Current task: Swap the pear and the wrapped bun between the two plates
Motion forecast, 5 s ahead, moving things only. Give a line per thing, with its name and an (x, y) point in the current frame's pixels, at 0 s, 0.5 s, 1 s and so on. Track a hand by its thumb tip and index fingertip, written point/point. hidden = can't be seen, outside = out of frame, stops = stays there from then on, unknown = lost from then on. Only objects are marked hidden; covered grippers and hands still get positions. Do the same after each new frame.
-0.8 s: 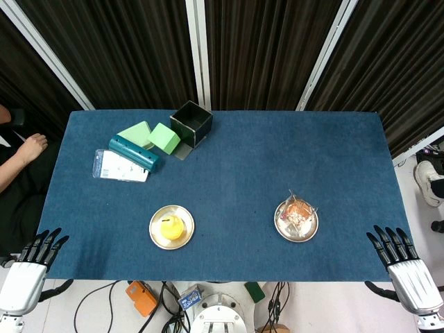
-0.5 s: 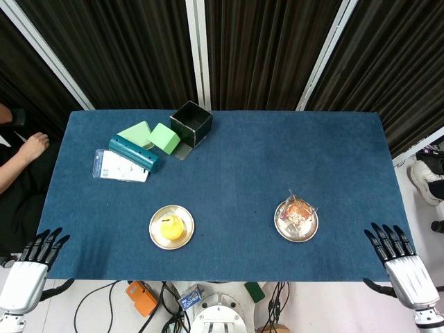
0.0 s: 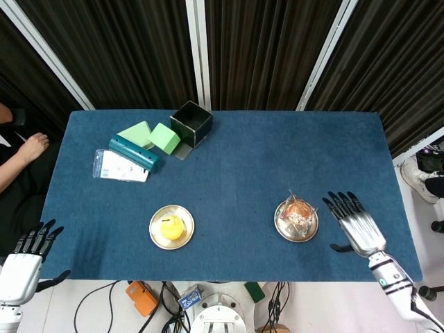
yellow pear: (171, 228) (171, 228) (171, 228) (171, 228) (171, 228) (171, 228) (172, 228) (171, 230) (198, 228) (234, 238) (250, 242)
plastic-wrapped bun: (297, 213) (297, 212) (277, 205) (236, 196) (219, 198) stops
left robot hand: (70, 271)/(64, 228) (65, 266)/(56, 222) (62, 262)/(51, 219) (61, 263)/(51, 219) (76, 266)/(70, 222) (123, 264)/(126, 219) (169, 250)/(175, 211) (181, 238)/(184, 212) (206, 238)/(211, 215) (241, 250)/(249, 225) (253, 255)/(269, 218)
right robot hand: (330, 245)/(323, 198) (315, 231)/(306, 196) (286, 217)/(277, 187) (247, 210)/(234, 176) (261, 220)/(246, 179) (327, 240)/(321, 196) (360, 260)/(363, 213) (359, 260)/(362, 212) (360, 260)/(362, 212) (362, 260)/(363, 212) (365, 259)/(369, 210)

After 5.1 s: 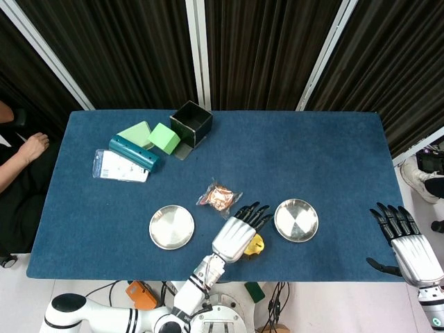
yellow pear: (252, 243) (250, 241) (250, 241) (250, 241) (250, 241) (250, 241) (250, 241) (250, 240) (250, 239) (275, 210) (294, 216)
plastic-wrapped bun: (220, 198) (220, 198) (218, 199) (215, 200) (196, 207) (184, 222) (179, 223) stops
left robot hand: (254, 255)/(273, 216) (230, 206)/(239, 169) (223, 209)/(228, 178) (221, 208)/(222, 183) (202, 213)/(203, 190) (188, 234)/(194, 200) (170, 240)/(178, 196) (139, 239)/(142, 192) (135, 239)/(137, 191) (125, 238)/(123, 190) (122, 237)/(121, 190)
right robot hand: (366, 259)/(370, 210) (366, 259)/(368, 209) (367, 259)/(371, 208) (368, 258)/(373, 207) (367, 258)/(370, 209) (356, 260)/(357, 211) (311, 257)/(298, 211) (262, 256)/(242, 214) (258, 253)/(243, 222) (281, 223)/(272, 193) (300, 228)/(290, 199)

